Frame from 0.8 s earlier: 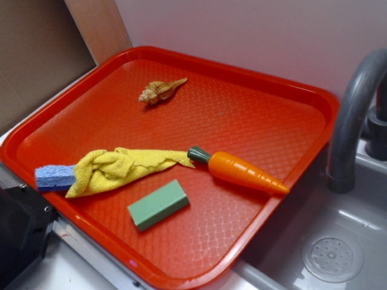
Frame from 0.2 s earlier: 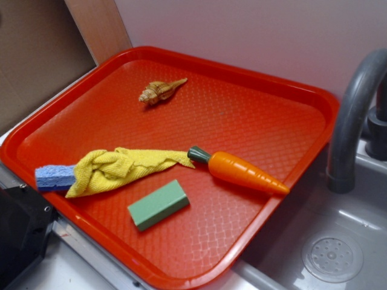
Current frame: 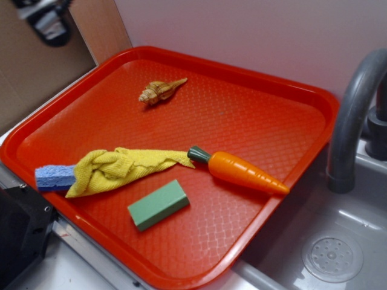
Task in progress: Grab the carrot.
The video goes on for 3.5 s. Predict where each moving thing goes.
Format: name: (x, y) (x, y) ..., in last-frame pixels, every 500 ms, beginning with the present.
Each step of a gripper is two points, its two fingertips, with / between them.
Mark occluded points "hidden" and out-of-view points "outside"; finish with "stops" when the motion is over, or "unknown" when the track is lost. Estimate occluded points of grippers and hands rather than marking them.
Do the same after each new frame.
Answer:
orange toy carrot: (237, 171) (237, 171) (237, 171) (237, 171) (240, 171) (244, 170) (219, 114) (170, 25)
robot's right gripper: outside/(73, 23) outside/(167, 32) (219, 42)/(183, 76) (235, 94)/(194, 128) (251, 143)/(212, 177) (271, 160)/(239, 194) (242, 140)/(222, 166) (178, 2)/(177, 21)

